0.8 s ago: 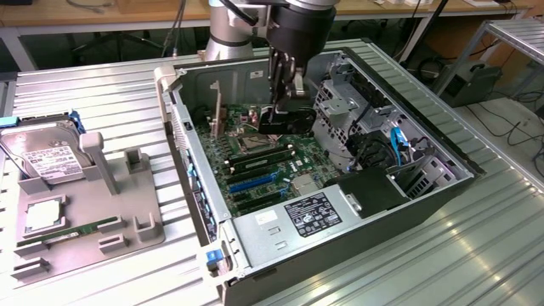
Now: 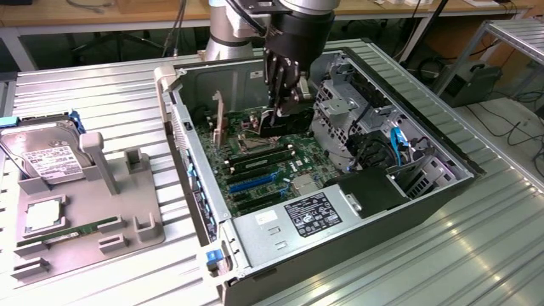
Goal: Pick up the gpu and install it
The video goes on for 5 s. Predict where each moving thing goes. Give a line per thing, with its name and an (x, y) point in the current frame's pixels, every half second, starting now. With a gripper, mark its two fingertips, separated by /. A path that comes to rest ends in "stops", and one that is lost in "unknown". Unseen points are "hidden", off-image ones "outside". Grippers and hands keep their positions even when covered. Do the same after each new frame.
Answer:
graphics card: (266, 124) (267, 129) (265, 135) (259, 142) (257, 146) (256, 151) (255, 155) (254, 158) (252, 163) stops
gripper: (273, 116)/(277, 124) (273, 119)/(277, 126) (272, 126)/(277, 133) (265, 132)/(269, 140) (264, 138)/(268, 145) (263, 145)/(268, 152) (263, 151)/(267, 159) (261, 155)/(265, 162) (260, 160)/(264, 167) stops

